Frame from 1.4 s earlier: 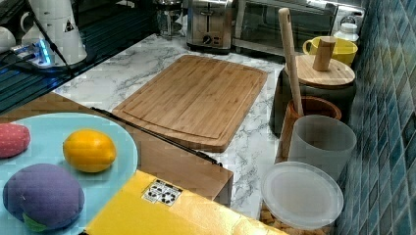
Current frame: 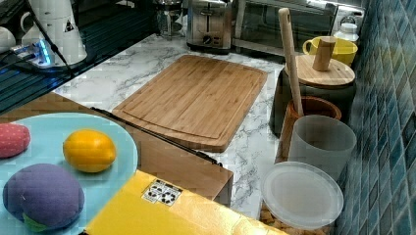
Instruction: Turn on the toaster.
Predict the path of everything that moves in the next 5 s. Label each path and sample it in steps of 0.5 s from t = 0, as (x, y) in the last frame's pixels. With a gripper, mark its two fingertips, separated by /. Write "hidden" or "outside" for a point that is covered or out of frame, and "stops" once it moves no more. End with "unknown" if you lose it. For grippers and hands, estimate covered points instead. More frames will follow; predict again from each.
black toaster lever: (207, 13) (207, 13) (207, 13) (207, 13) (207, 13) (207, 14) (207, 16) (207, 19) (207, 23) (207, 28) (207, 29)
robot gripper: outside outside outside outside (206, 5)/(209, 5) (205, 9)/(208, 9) (205, 14)/(208, 14) (206, 17)/(210, 17) (207, 21)/(210, 21) (207, 26)/(211, 26) (207, 27)/(211, 27)

